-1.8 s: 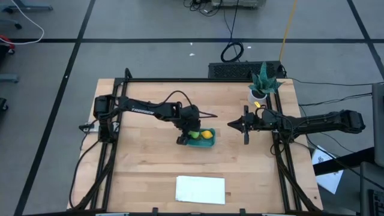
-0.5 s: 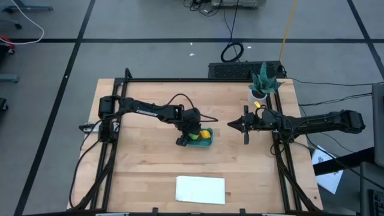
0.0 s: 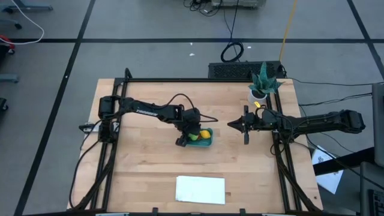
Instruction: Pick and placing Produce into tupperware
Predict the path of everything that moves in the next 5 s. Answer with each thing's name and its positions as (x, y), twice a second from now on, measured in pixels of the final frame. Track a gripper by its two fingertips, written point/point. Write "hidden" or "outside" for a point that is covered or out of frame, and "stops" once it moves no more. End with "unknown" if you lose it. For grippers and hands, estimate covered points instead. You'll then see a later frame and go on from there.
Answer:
robot's left gripper: (196, 132)/(192, 141) (196, 133)/(192, 142) (197, 133)/(193, 143) (199, 130)/(195, 140) (200, 127)/(197, 134) (196, 128)/(195, 128) (187, 119)/(187, 119) (174, 114)/(174, 114) (163, 111)/(163, 111) (160, 116)/(160, 116) (151, 116)/(151, 116)

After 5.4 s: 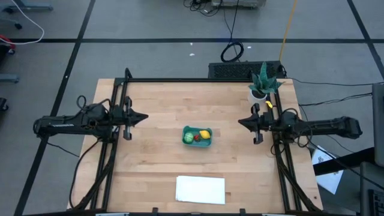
robot's left gripper: (149, 116)/(149, 116) (150, 123)/(150, 123) (149, 132)/(149, 132) (149, 128)/(149, 128) (150, 130)/(150, 130) (151, 132)/(151, 132) (151, 133)/(151, 133) (152, 128)/(152, 129) stops

